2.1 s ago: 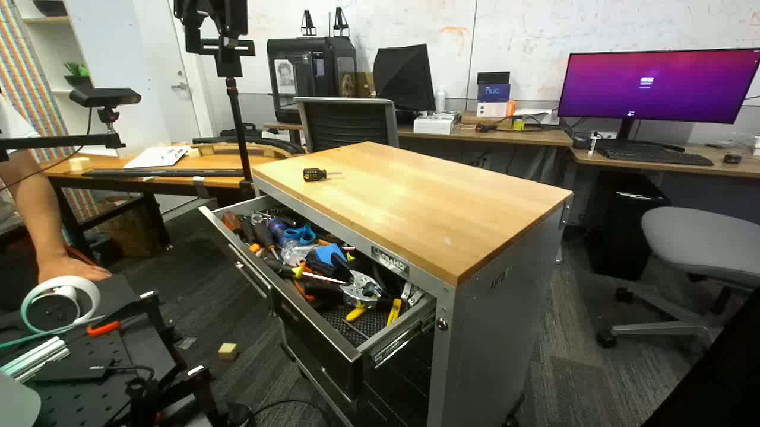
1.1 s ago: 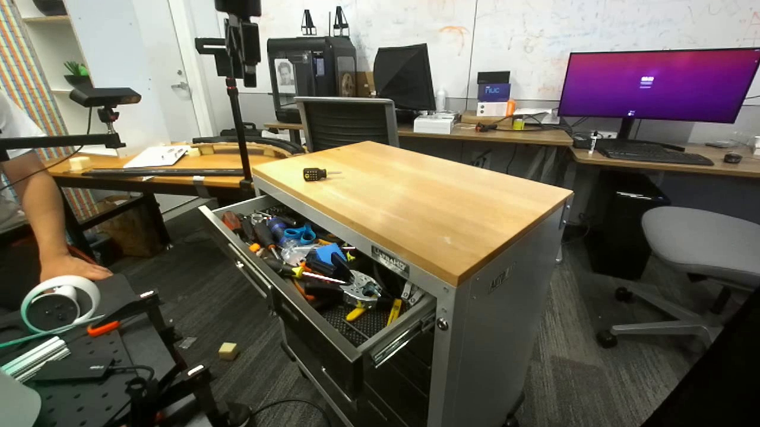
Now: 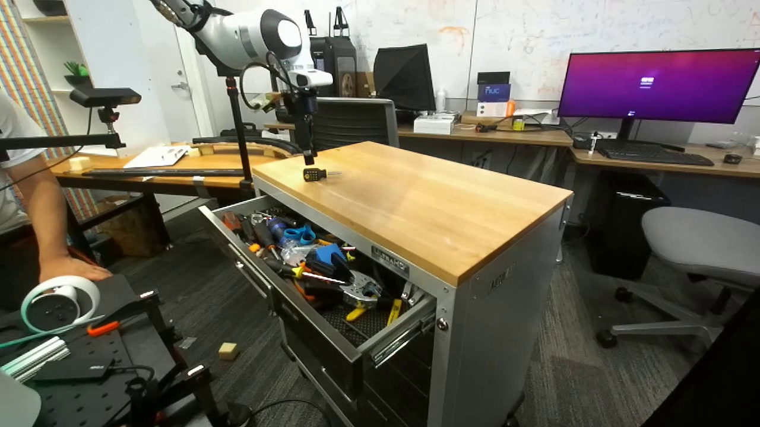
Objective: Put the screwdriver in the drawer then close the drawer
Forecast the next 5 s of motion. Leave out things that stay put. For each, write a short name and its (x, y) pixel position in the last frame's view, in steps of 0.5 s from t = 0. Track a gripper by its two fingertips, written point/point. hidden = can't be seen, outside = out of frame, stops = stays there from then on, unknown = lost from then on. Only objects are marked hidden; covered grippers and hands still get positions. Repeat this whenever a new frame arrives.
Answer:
stubby black and yellow screwdriver: (318, 174) (318, 173) (318, 174) (318, 176) (317, 176) (316, 176) (317, 175) (307, 168) (274, 170) (273, 203) (272, 236)
gripper: (312, 165)/(315, 158) (320, 173)/(321, 167) (325, 176)/(326, 175) (320, 170)/(322, 166) (307, 163)/(313, 160) (304, 173)/(310, 170) (310, 181)/(312, 179) (304, 170)/(306, 169) (262, 174)/(268, 173) (223, 177)/(238, 172) (180, 194)/(191, 183)

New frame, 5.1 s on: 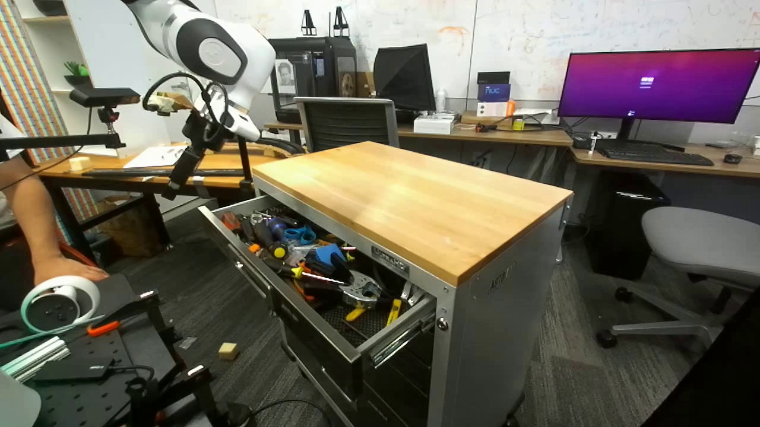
wide black-fronted tool drawer: (316, 272) (316, 272) (316, 272) (318, 271) (322, 269) (326, 267) (338, 262) (353, 255) (368, 249) stops
gripper: (170, 199)/(178, 188) (166, 227)/(163, 223) (210, 231)/(210, 230) (211, 230)/(211, 230) (218, 232)/(218, 232) (224, 230)/(224, 230) (246, 221)/(246, 220) (268, 216)/(268, 216) (275, 215)/(275, 215) (277, 194)/(271, 192) (267, 125)/(257, 124)

